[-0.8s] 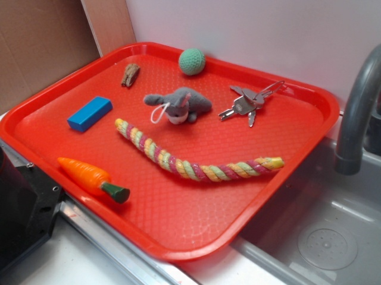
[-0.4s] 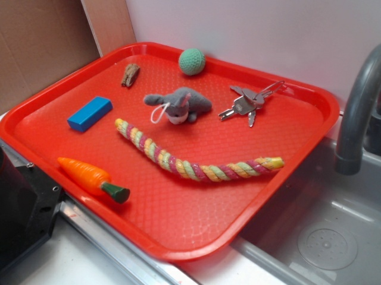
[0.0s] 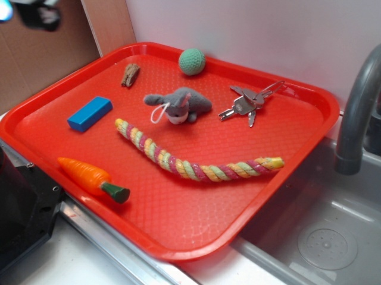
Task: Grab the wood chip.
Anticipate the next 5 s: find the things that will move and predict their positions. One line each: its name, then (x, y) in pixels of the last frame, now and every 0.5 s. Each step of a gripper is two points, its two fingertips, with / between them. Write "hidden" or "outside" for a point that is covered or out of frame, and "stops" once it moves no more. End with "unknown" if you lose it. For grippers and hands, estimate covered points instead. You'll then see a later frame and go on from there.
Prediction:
brown wood chip: (130, 75) (130, 75) (130, 75) (132, 74) (141, 72) hidden (151, 69) stops
robot's right gripper: (13, 23)/(52, 30) (61, 33)/(99, 36) (77, 77)/(115, 77) (117, 89)/(150, 88) (127, 82)/(156, 84) (121, 85)/(136, 87) (79, 43)/(90, 44) (68, 38)/(84, 40) (106, 55)/(137, 62) (136, 54)/(159, 67) (151, 67)/(171, 77)

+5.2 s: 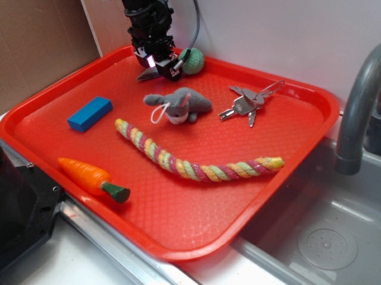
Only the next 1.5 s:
brown wood chip: (155, 71) (137, 70) (96, 27) (73, 1)
robot's right gripper: (154, 70)/(169, 77) (142, 77)/(156, 83) (106, 26)/(126, 29) outside

